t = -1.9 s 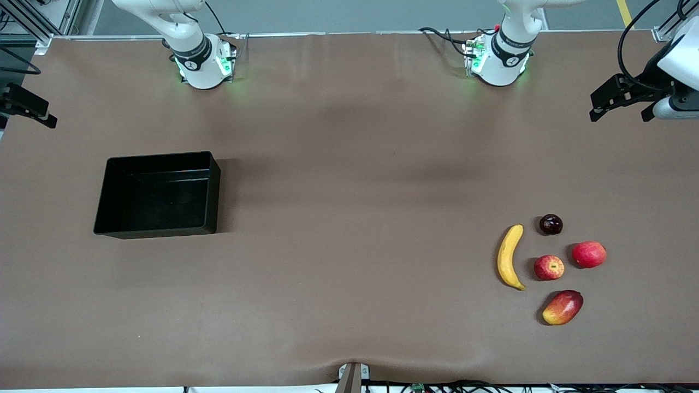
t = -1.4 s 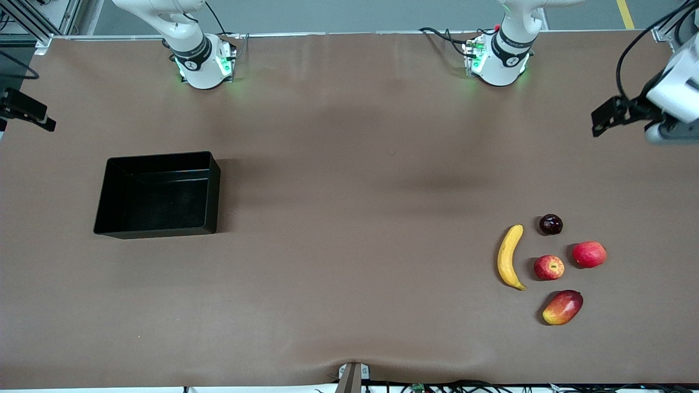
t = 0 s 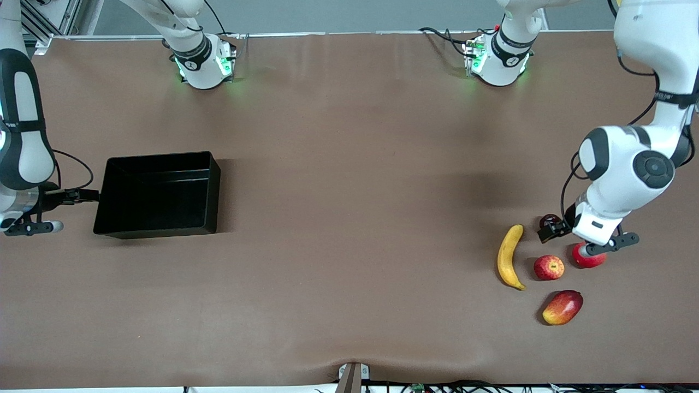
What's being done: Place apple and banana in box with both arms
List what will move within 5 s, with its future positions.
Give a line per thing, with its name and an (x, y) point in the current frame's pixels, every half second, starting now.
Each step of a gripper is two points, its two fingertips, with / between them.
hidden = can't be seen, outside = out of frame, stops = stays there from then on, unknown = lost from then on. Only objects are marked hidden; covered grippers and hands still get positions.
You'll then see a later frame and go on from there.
black box: (157, 195) (157, 195) (158, 191) (180, 183) (261, 185) (338, 193) (374, 201) stops
red-yellow apple: (549, 267) (549, 267) (549, 267) (550, 267) (558, 259) (563, 227) (538, 197) (483, 184) (431, 178) hidden hidden
robot's left gripper: (544, 241)/(572, 232) (547, 265)/(574, 257) (540, 274)/(567, 266) (541, 271)/(561, 266) (550, 265)/(570, 260) (556, 230)/(578, 225) (525, 199)/(547, 193) (468, 184)/(490, 179) (416, 177)/(438, 176) (395, 184)/(416, 185) (392, 188)/(412, 189)
robot's right gripper: (73, 201)/(101, 198) (100, 194)/(111, 193) (111, 190)/(112, 190) (127, 184)/(128, 183) (203, 184)/(205, 184) (288, 186)/(290, 186) (325, 191)/(327, 191) (305, 194)/(327, 195) (219, 204)/(251, 211) (90, 197)/(127, 199) (5, 135)/(49, 140)

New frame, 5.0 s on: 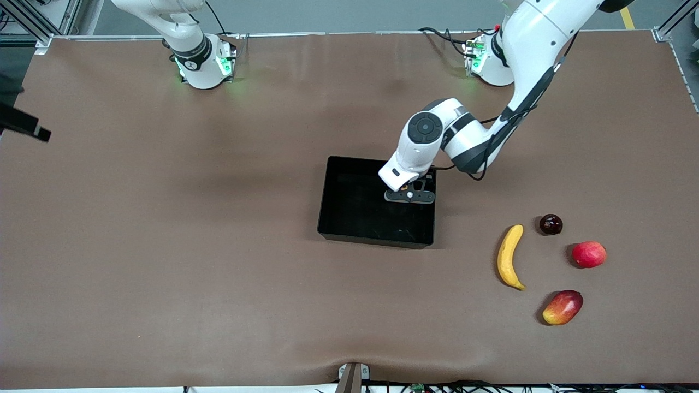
yellow banana: (509, 257) (509, 257) (509, 257) (509, 257) (509, 257) (509, 257) (507, 257) (503, 257) (460, 235) (405, 211) (367, 198)
robot's left gripper: (392, 188)/(412, 189) (387, 185)/(407, 186) (395, 196)/(426, 194) (459, 221)/(495, 222) (487, 245)/(519, 253) (487, 251)/(515, 259) (498, 253)/(514, 258) (493, 253)/(505, 256) (449, 229)/(462, 232) (386, 203)/(398, 205) (354, 195)/(366, 197)
robot's right gripper: (4, 132)/(48, 137) (31, 124)/(72, 127) (26, 127)/(69, 129) (15, 124)/(60, 126) stops

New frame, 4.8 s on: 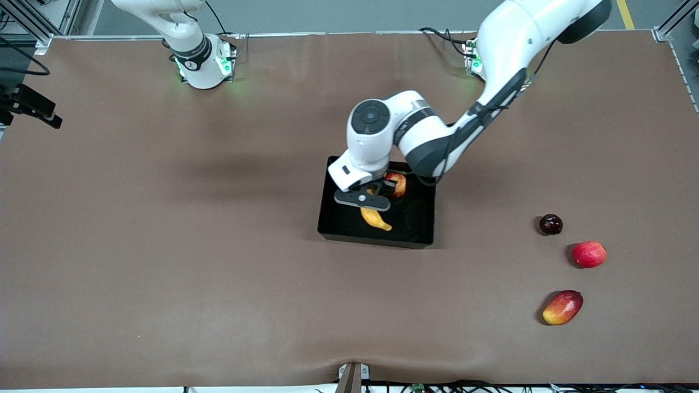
yellow banana: (375, 198) (363, 199) (362, 201) stops
robot's left gripper: (362, 195)/(373, 197) (350, 195)/(361, 197) (351, 199)/(361, 202) (353, 202)/(363, 204) (347, 204)/(375, 208) (406, 213)/(445, 214) (457, 226)/(499, 222) (509, 211)/(555, 206) (564, 185)/(612, 179) (592, 158)/(641, 153) (600, 134)/(649, 132)

